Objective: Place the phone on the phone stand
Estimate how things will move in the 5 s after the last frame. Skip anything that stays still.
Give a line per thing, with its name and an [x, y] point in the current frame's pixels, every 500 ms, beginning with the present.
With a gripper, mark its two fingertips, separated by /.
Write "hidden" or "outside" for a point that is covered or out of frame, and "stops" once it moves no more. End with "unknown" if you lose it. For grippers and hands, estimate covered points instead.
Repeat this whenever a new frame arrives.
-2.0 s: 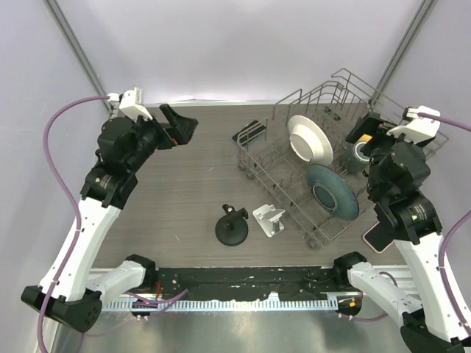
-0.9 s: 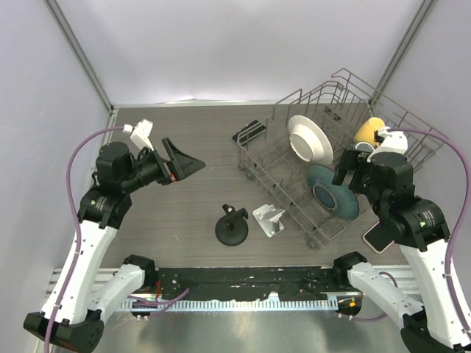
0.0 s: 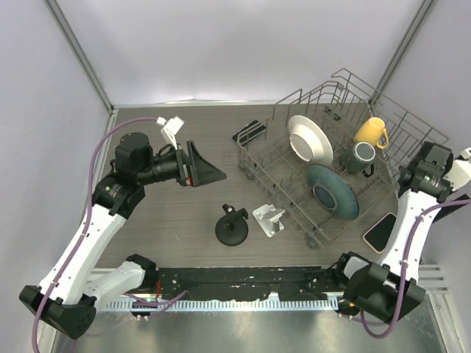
robot's left gripper: [213, 173]/[225, 174] [222, 185]/[235, 190] [223, 188]/[235, 194] [225, 189]/[235, 195] [225, 189]/[235, 195] [225, 189]/[234, 196] [225, 190]/[234, 196] [224, 189]/[233, 196] [219, 190]/[228, 199] stops
robot's right gripper: [417, 192]/[438, 217] [398, 205]/[416, 228] [387, 209]/[403, 232] [378, 218]/[395, 240] [376, 219]/[393, 241] [380, 224]/[396, 246] [379, 224]/[395, 245] [382, 225]/[397, 247] [382, 222]/[394, 245] [380, 217]/[391, 238] [378, 212]/[391, 234]

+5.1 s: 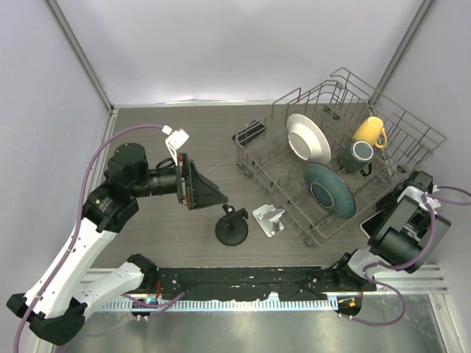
black phone with pale case: [379, 223] [379, 224] [386, 229] [404, 229] hidden [379, 105] [273, 126] [230, 159] [225, 164] [223, 166] [215, 161]
robot's left gripper: [219, 189]/[227, 197] [218, 188]/[227, 197] [218, 189]/[226, 198] [218, 189]/[227, 198] [220, 188]/[230, 195] [222, 186]/[232, 192] [206, 164]/[222, 165] [203, 158]/[221, 159] [216, 166]/[231, 167] [228, 170]/[230, 170] [214, 165]/[217, 166]
robot's right gripper: [379, 212]/[391, 233] [381, 216]/[391, 235] [389, 222]/[400, 242] [422, 217]/[431, 241] [457, 189]/[469, 218] [387, 102]/[409, 116] [266, 118]/[283, 108] [228, 171]/[237, 146] [230, 175]/[239, 149] [227, 183]/[236, 156] [221, 180]/[235, 153]

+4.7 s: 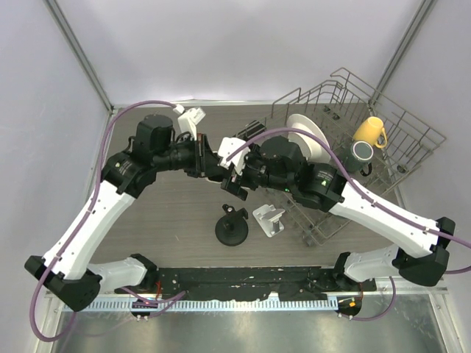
black phone with pale case: [222, 167] [209, 157] [208, 147] [210, 138] [209, 136] [211, 138] [213, 139] [213, 140] [255, 130] [288, 137] [297, 147]
robot's left gripper: [224, 168]/[226, 168] [201, 154]/[203, 154] [200, 148]/[201, 149] [200, 138]/[201, 139] [200, 140]/[201, 141] [201, 141]/[202, 142] [204, 143]/[204, 144] [205, 144]/[205, 145] [189, 149]/[205, 154] [215, 212]/[232, 221] [220, 218]/[231, 222]
robot's right gripper: [225, 181]/[235, 154] [241, 175]/[259, 151] [244, 149]/[258, 146] [234, 154]/[232, 148] [229, 140]/[227, 134] [226, 136]/[225, 131] [224, 134]/[224, 131] [225, 130]/[224, 128] [256, 123]/[258, 122] [299, 128]/[302, 126] [297, 142]/[301, 139]

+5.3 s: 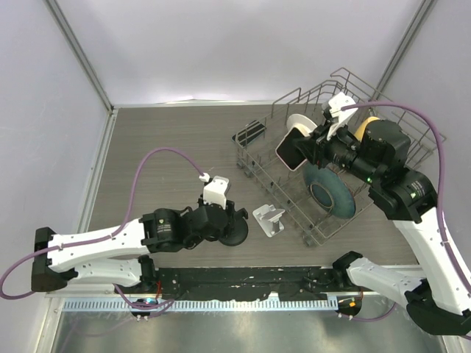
black phone with pale case: [296, 148] [280, 159] [272, 174] [270, 176] [269, 177] [268, 178] [267, 180] [264, 184] [254, 212] [233, 244] [218, 246]
robot's left gripper: [222, 216]/[234, 220] [222, 217]/[229, 220] [217, 217]/[226, 224] [212, 220]/[222, 224] [214, 219]/[219, 221] [212, 214]/[219, 216] [213, 212]/[220, 215] [215, 212]/[219, 214] [214, 214]/[217, 216] [216, 219]/[218, 221] [216, 222]/[218, 225]
robot's right gripper: [295, 141]/[298, 138] [280, 152]/[282, 149] [271, 171]/[273, 167] [270, 171]/[272, 167] [271, 171]/[272, 167] [268, 172]/[270, 168] [266, 174]/[268, 170] [264, 176]/[265, 172] [253, 214]/[253, 209] [223, 249]/[221, 245] [213, 249]/[211, 245]

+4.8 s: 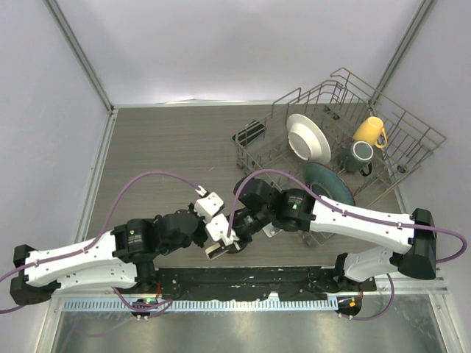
black phone with pale case: [219, 246] [216, 245] [216, 244] [216, 244] [215, 242] [213, 238] [214, 232] [214, 226] [212, 222] hidden hidden
black round-base phone stand: [231, 234] [233, 237] [233, 239] [233, 239] [230, 236] [226, 235] [225, 234] [219, 229] [219, 226] [223, 222] [228, 217]
robot's left gripper: [215, 222]/[218, 224] [217, 224]/[219, 227] [217, 225]/[219, 228] [216, 225]/[219, 227] [214, 222]/[216, 224] [210, 220]/[213, 222] [205, 216]/[208, 218] [200, 213]/[203, 214] [196, 209]/[199, 210] [192, 211]/[194, 211] [187, 207]/[187, 207]
robot's right gripper: [216, 250]/[214, 246] [213, 245]/[210, 241] [215, 244]/[213, 240] [216, 244]/[213, 240] [215, 241]/[212, 237] [214, 239]/[212, 234] [213, 231]/[212, 227] [217, 224]/[219, 219] [214, 213]/[217, 210] [208, 212]/[212, 209] [219, 198]/[223, 196]

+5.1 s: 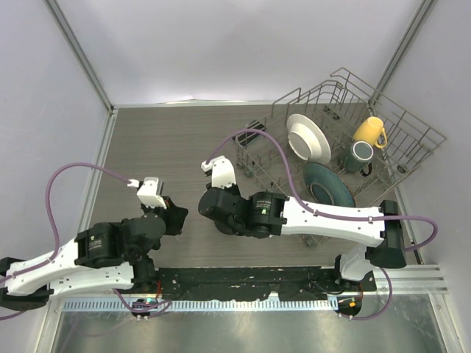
black phone with pale case: hidden hidden [222, 206] [225, 205] [225, 204] [225, 204] [225, 204] [225, 204] [225, 204] [224, 204] [204, 197]
black round-base phone stand: [229, 217] [230, 218] [233, 220] [233, 220] [233, 220] [233, 220] [233, 220] [233, 220] [233, 220] [231, 219] [207, 206]
robot's left gripper: [186, 209]/[188, 209] [194, 211]/[210, 216] [195, 206]/[219, 213] [205, 192]/[228, 208] [210, 198]/[229, 219] [212, 195]/[232, 216] [215, 196]/[235, 217] [216, 194]/[237, 214] [217, 194]/[235, 209] [216, 193]/[234, 210] [187, 171]/[211, 180]
robot's right gripper: [219, 198]/[223, 196] [226, 201]/[234, 198] [225, 211]/[242, 199] [247, 204]/[268, 187] [267, 193]/[290, 179] [266, 196]/[289, 182] [266, 197]/[289, 183] [266, 197]/[289, 183] [266, 198]/[289, 183] [264, 200]/[286, 185] [263, 200]/[285, 186]

